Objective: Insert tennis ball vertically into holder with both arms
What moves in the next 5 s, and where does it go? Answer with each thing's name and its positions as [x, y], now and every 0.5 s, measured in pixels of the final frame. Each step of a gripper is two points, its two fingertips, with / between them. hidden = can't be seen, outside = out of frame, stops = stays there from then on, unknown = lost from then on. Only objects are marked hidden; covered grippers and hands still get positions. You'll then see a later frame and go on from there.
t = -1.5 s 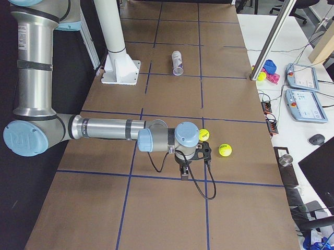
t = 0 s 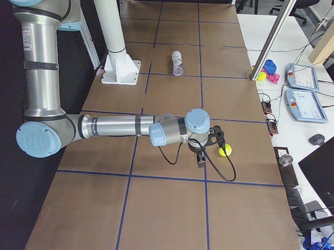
clear tennis ball can: [177, 63] [177, 63] [177, 63] [177, 63] [177, 63] [177, 63] [177, 63] [178, 63] [178, 63] [180, 60] [187, 53]
robot's left gripper: outside [214, 8]/[206, 11] [209, 29]/[198, 33] [196, 45]/[184, 49] [186, 58]/[175, 61] [183, 63]/[172, 66] [183, 65]/[172, 68] [183, 69]/[173, 71] [183, 70]/[174, 72] [186, 67]/[177, 69] [198, 54]/[188, 57]

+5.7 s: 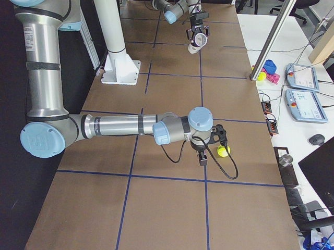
clear tennis ball can: [197, 43] [194, 47] [190, 51] [187, 55] [187, 57] [188, 58] stops
robot's left gripper: [205, 45]/[195, 47] [201, 44]/[191, 45] [199, 44]/[189, 45] [194, 50]/[185, 51] [194, 52]/[185, 54] [195, 53]/[186, 55] stops
robot's right gripper: [197, 144]/[202, 162] [197, 144]/[202, 161] [197, 144]/[202, 161] [197, 144]/[202, 161] [197, 144]/[202, 161] [197, 144]/[202, 161] [197, 144]/[202, 161] [199, 140]/[204, 156] [201, 133]/[206, 148] [199, 129]/[205, 142] [202, 127]/[208, 139]

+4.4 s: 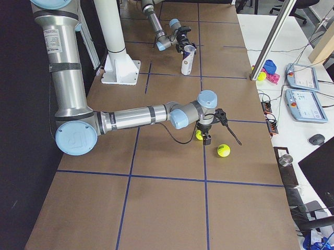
yellow tennis ball: [201, 134] [201, 134] [201, 134] [202, 129] [203, 113] [204, 96] [202, 78] [198, 60] [193, 41] [191, 49] [189, 59]
robot's right gripper: [200, 130]/[205, 143] [202, 127]/[207, 139] [201, 126]/[207, 138] [199, 128]/[204, 139] [202, 126]/[206, 135] [205, 101]/[208, 109] [200, 68]/[201, 76] [195, 45]/[195, 52] [193, 39]/[193, 45] [193, 40]/[193, 46] [192, 42]/[193, 47]

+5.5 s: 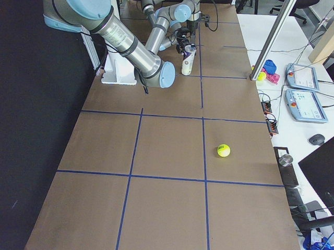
yellow tennis ball: [224, 151] [224, 151] [224, 151] [224, 151] [224, 151] [224, 151] [224, 150] [226, 150] [224, 132] [222, 104] [216, 78]
robot's right gripper: [192, 39]/[193, 47] [198, 41]/[199, 50] [215, 62]/[219, 72] [227, 102]/[237, 113] [226, 136]/[236, 147] [219, 145]/[228, 156] [217, 146]/[227, 157] [218, 150]/[226, 158] [224, 139]/[230, 147] [225, 109]/[230, 118] [210, 73]/[212, 81]

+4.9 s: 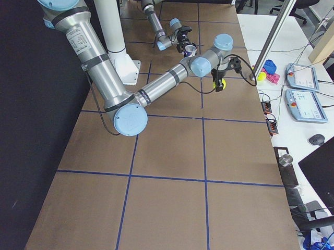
yellow tennis ball: [220, 84] [205, 62] [195, 44] [194, 43] [191, 51] [188, 59] [187, 63] [187, 63] [187, 63] hidden hidden
robot's left gripper: [196, 55]/[187, 57] [196, 55]/[187, 57] [196, 55]/[187, 57] [196, 55]/[187, 57] [196, 55]/[187, 57] [196, 55]/[187, 57] [196, 55]/[187, 57] [197, 52]/[186, 54] [201, 45]/[190, 48] [213, 36]/[203, 41] [226, 26]/[217, 32]
robot's right gripper: [215, 83]/[217, 91] [200, 55]/[200, 62] [192, 43]/[192, 50] [192, 39]/[192, 46] [190, 41]/[191, 46] [190, 40]/[190, 47] [190, 38]/[190, 47] [195, 41]/[197, 50] [205, 53]/[208, 63] [215, 77]/[221, 88] [217, 105]/[225, 117]

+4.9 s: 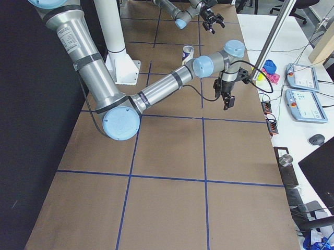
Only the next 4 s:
robot's left gripper: [224, 29]/[215, 34] [226, 23]/[218, 29] [223, 16]/[218, 22] [217, 7]/[213, 12] [204, 1]/[201, 6] outside/[189, 2] outside stops
robot's right gripper: [217, 97]/[225, 109] [210, 127]/[219, 142] [187, 155]/[192, 173] [183, 157]/[187, 175] stops

